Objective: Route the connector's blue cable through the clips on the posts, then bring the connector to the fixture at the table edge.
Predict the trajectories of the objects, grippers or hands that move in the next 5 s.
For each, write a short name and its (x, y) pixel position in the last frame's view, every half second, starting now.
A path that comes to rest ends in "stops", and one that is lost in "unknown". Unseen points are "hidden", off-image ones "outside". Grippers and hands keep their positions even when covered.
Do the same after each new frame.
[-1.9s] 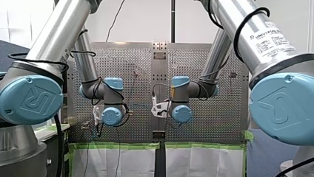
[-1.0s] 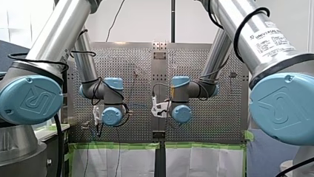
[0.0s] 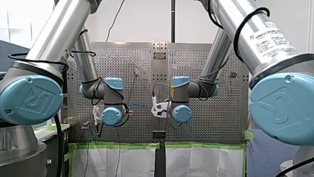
blue cable with connector: (118, 134) (118, 134) (118, 134) (118, 134) (118, 134) (118, 134) (118, 134) (118, 134) (118, 134) (116, 134) (108, 134)
robot's left gripper: (123, 108) (123, 108) (123, 108) (123, 108) (123, 108) (123, 108) (123, 108) (123, 108) (123, 108) (121, 108) (115, 105)
robot's right gripper: (168, 104) (168, 104) (168, 104) (168, 104) (168, 104) (168, 104) (168, 104) (168, 104) (168, 104) (167, 105) (162, 118)

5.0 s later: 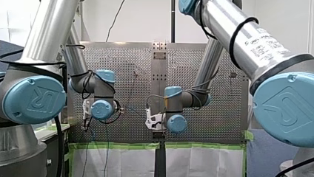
blue cable with connector: (108, 134) (109, 133) (113, 130) (115, 127) (115, 124) (115, 121) (115, 120) stops
robot's left gripper: (115, 105) (118, 99) (118, 97) (118, 94) (119, 90) (120, 83) (120, 76) stops
robot's right gripper: (162, 118) (162, 124) (163, 113) (166, 96) (169, 79) (171, 68) (174, 70) (171, 70) (172, 72) stops

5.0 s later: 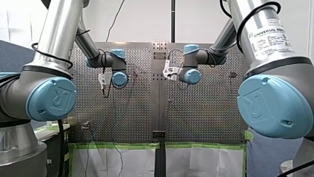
blue cable with connector: (115, 118) (113, 118) (113, 119) (114, 119) (115, 119) (114, 119) (117, 119) (118, 119) (120, 119) (125, 118) (129, 118)
robot's left gripper: (120, 75) (120, 74) (120, 74) (119, 76) (120, 76) (120, 77) (122, 79) (122, 83) (123, 79) (126, 79) (127, 73)
robot's right gripper: (174, 73) (176, 73) (177, 74) stops

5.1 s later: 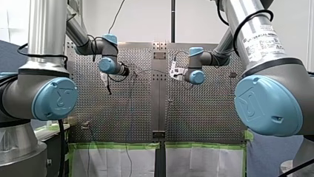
robot's left gripper: (127, 71) (127, 71) (126, 74) (127, 75) (129, 74) (129, 74) (129, 74) (131, 74) (138, 69) (147, 71) (147, 68)

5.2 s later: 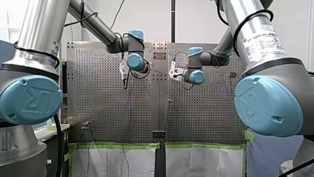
blue cable with connector: (130, 116) (130, 117) (130, 117) (130, 117) (131, 116) (131, 116) (131, 117) (129, 117) (128, 118) (127, 119) (125, 121)
robot's left gripper: (144, 68) (140, 75) (141, 73) (142, 73) (144, 71) (143, 71) (143, 71) (143, 73) (143, 75) (147, 81) (149, 83)
robot's right gripper: (179, 75) (179, 75) (179, 75) (178, 75) (178, 75) (178, 75) (178, 75) (178, 76) (178, 77) (178, 79) (180, 84)

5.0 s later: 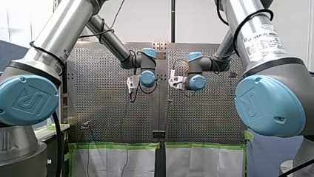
blue cable with connector: (125, 121) (123, 123) (123, 124) (125, 126) (127, 128) (129, 130) stops
robot's left gripper: (149, 83) (153, 87) (154, 91) (155, 95) (157, 98) (158, 100) (159, 102) stops
robot's right gripper: (180, 84) (181, 87) (183, 90) (186, 92) (189, 97) (192, 97) (195, 99) (196, 104) (195, 104) (196, 107) (195, 107)

